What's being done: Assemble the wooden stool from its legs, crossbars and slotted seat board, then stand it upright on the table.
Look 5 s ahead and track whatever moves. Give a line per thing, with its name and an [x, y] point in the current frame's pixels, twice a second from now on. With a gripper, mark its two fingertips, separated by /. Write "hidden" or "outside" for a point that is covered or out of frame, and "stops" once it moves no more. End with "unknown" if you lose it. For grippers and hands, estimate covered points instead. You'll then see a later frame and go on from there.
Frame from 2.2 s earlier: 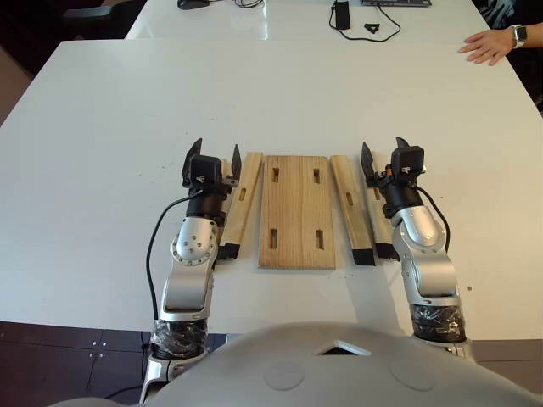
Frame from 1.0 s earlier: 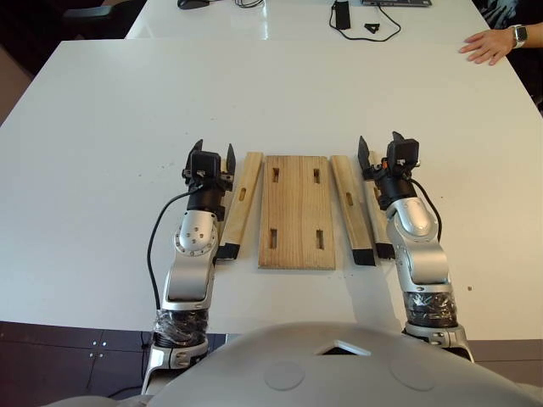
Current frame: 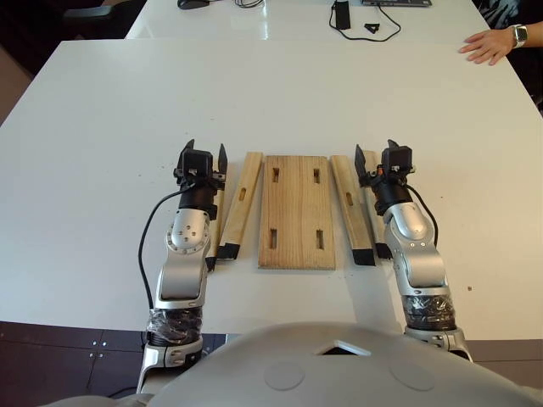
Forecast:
short wooden crossbar with a hole: hidden hidden hidden [188, 216] [183, 211] [191, 150] [269, 127] [321, 148] [327, 167] [328, 183] [332, 190]
left gripper: [193, 139]/[222, 143] [189, 163]/[215, 167] [184, 187]/[208, 191] [180, 206]/[200, 210] [176, 207]/[192, 210] [183, 150]/[199, 156] [256, 126]/[271, 141] [306, 146]/[318, 168] [312, 165]/[323, 189] [313, 181]/[324, 204] [313, 183]/[323, 208]
right gripper: [356, 144]/[389, 140] [360, 150]/[392, 147] [363, 156]/[395, 153] [366, 161]/[398, 158] [369, 159]/[402, 158] [378, 118]/[412, 111] [354, 131]/[373, 104] [328, 175]/[331, 131] [320, 201]/[313, 149] [321, 207]/[315, 168] [321, 202]/[319, 177]

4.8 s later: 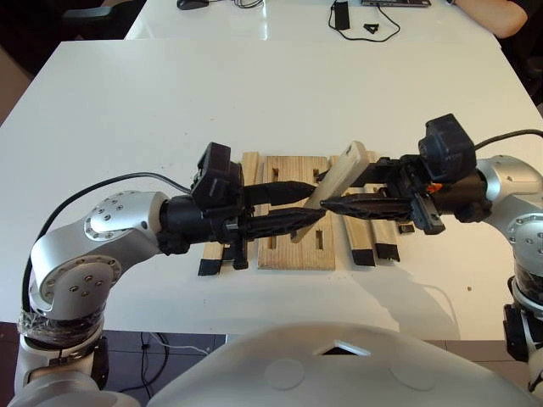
short wooden crossbar with a hole: [331, 192] [333, 188] [358, 181] [383, 174] [387, 185] [394, 180] [398, 173] [403, 178] [394, 172] stops
left gripper: [316, 188]/[326, 213] [309, 175]/[318, 200] [302, 178]/[313, 203] [294, 182]/[307, 206] [291, 182]/[305, 208] [289, 184]/[302, 209] [289, 186]/[301, 211] [288, 187]/[300, 211] [288, 184]/[301, 209] [288, 183]/[301, 207] [288, 181]/[302, 205]
right gripper: [320, 203]/[316, 178] [323, 200]/[322, 176] [350, 190]/[350, 170] [376, 180]/[378, 164] [380, 192]/[382, 176] [388, 186]/[391, 171] [390, 178]/[394, 166] [386, 203]/[390, 189] [379, 175]/[390, 158] [368, 135]/[381, 114] [358, 95]/[372, 70]

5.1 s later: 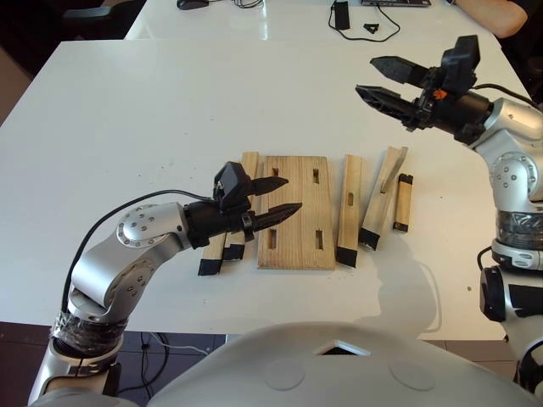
wooden leg with black tip: [381, 198] [384, 196] [382, 195] [387, 188] [389, 182] [389, 181] [389, 174] [390, 163] [379, 160] stops
short wooden crossbar with a hole: [395, 170] [399, 168] [402, 168] [401, 161] [400, 155] [400, 156] [417, 149] [420, 145] [389, 146] stops
short wooden crossbar with black ends: [403, 203] [404, 203] [401, 203] [409, 202] [415, 200] [418, 199] [419, 198] [421, 199] stops
left gripper: [288, 181]/[302, 204] [288, 180]/[302, 203] [287, 182]/[301, 203] [289, 187]/[305, 207] [288, 190]/[305, 210] [286, 192]/[303, 211] [286, 190]/[303, 209] [280, 180]/[298, 198] [258, 142]/[278, 154] [257, 142]/[278, 153] [260, 147]/[280, 159]
right gripper: [356, 87]/[370, 61] [358, 116]/[372, 95] [369, 216]/[373, 192] [373, 227]/[377, 204] [384, 217]/[390, 193] [386, 205]/[396, 178] [383, 201]/[397, 175] [385, 192]/[402, 168] [387, 163]/[397, 152] [396, 155]/[400, 150] [388, 169]/[397, 157]

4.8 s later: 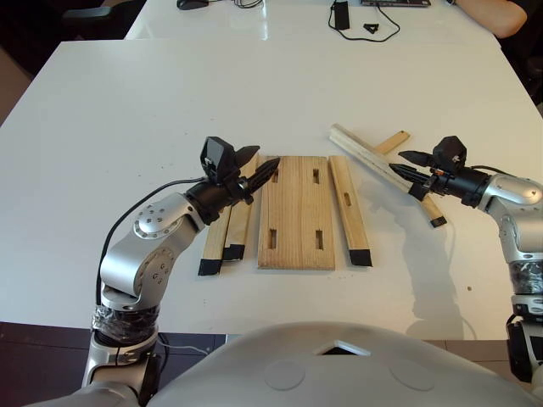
wooden leg with black tip: [379, 162] [379, 162] [379, 162] [342, 118] [305, 75] [284, 72] [283, 84] [272, 110] [252, 149] [238, 190] [240, 200]
short wooden crossbar with a hole: [389, 145] [389, 145] [394, 137] [366, 88] [339, 38] [326, 27] [328, 40] [322, 78] [309, 133] [301, 188] [301, 201]
left gripper: [260, 147]/[280, 158] [261, 148]/[281, 160] [261, 148]/[281, 160] [270, 113]/[288, 117] [279, 77]/[294, 74] [285, 60]/[298, 54] [285, 66]/[297, 61] [276, 96]/[286, 100] [262, 137]/[270, 154] [253, 179]/[258, 206] [255, 190]/[258, 217]
right gripper: [389, 165]/[398, 153] [387, 175]/[395, 163] [390, 176]/[402, 166] [362, 147]/[376, 134] [334, 118]/[350, 101] [320, 117]/[335, 99] [321, 129]/[334, 111] [344, 124]/[357, 108] [380, 112]/[394, 97] [399, 109]/[414, 94] [389, 119]/[403, 104]

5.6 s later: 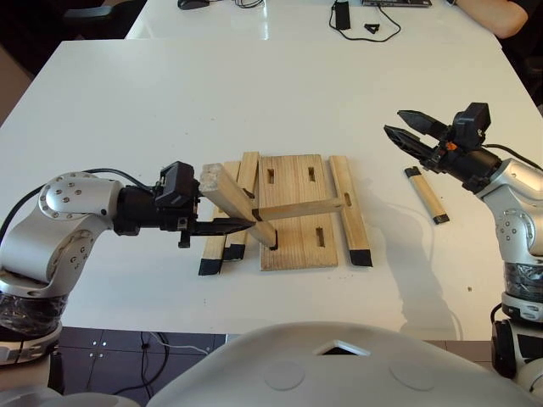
slotted wooden seat board: [295, 212] [303, 208] [309, 205] stops
wooden leg with black tip: [221, 218] [221, 218] [221, 218] [221, 218] [221, 218] [221, 218] [216, 216] [200, 207] [204, 180] [239, 131] [313, 107]
wooden leg with black tip: [239, 206] [250, 208] [259, 210] stops
short wooden crossbar with a hole: [300, 209] [309, 212] [318, 215] stops
left gripper: [255, 197]/[256, 223] [266, 199]/[268, 226] [269, 197]/[271, 226] [242, 178]/[242, 216] [228, 202]/[241, 226] [216, 221]/[239, 235] [200, 213]/[225, 227] [180, 211]/[204, 223] [184, 185]/[205, 195] [208, 142]/[227, 156] [254, 130]/[271, 158]
right gripper: [384, 126]/[397, 112] [381, 129]/[394, 116] [379, 133]/[391, 120] [379, 139]/[393, 127] [388, 143]/[403, 132] [395, 148]/[410, 137] [394, 150]/[409, 139] [392, 151]/[408, 140] [395, 140]/[410, 129] [390, 125]/[406, 111] [365, 134]/[378, 112]

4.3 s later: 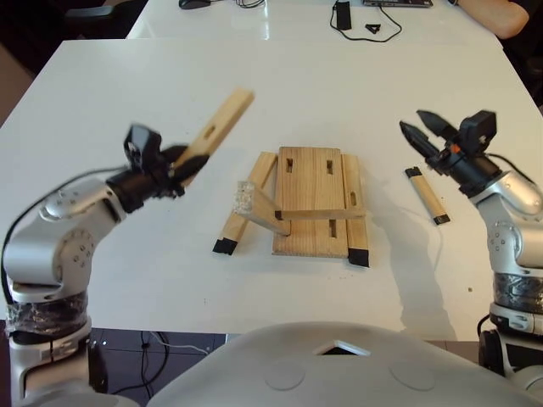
wooden leg with black tip: [209, 141] [284, 116] [358, 92] [378, 94] [383, 103] [388, 105] [404, 75] [434, 130] [424, 168] [401, 198] [400, 207]
left gripper: [190, 147]/[210, 156] [236, 135]/[253, 157] [281, 124]/[297, 158] [295, 123]/[309, 161] [300, 126]/[313, 164] [302, 123]/[316, 165] [294, 99]/[313, 144] [240, 144]/[255, 172] [232, 165]/[242, 193] [238, 176]/[242, 208] [243, 183]/[248, 216]
right gripper: [400, 121]/[417, 111] [375, 130]/[389, 112] [350, 140]/[362, 113] [337, 148]/[348, 120] [326, 156]/[339, 130] [318, 155]/[333, 131] [344, 116]/[360, 95] [386, 165]/[394, 145] [383, 198]/[388, 178] [368, 222]/[373, 202] [369, 230]/[373, 210]

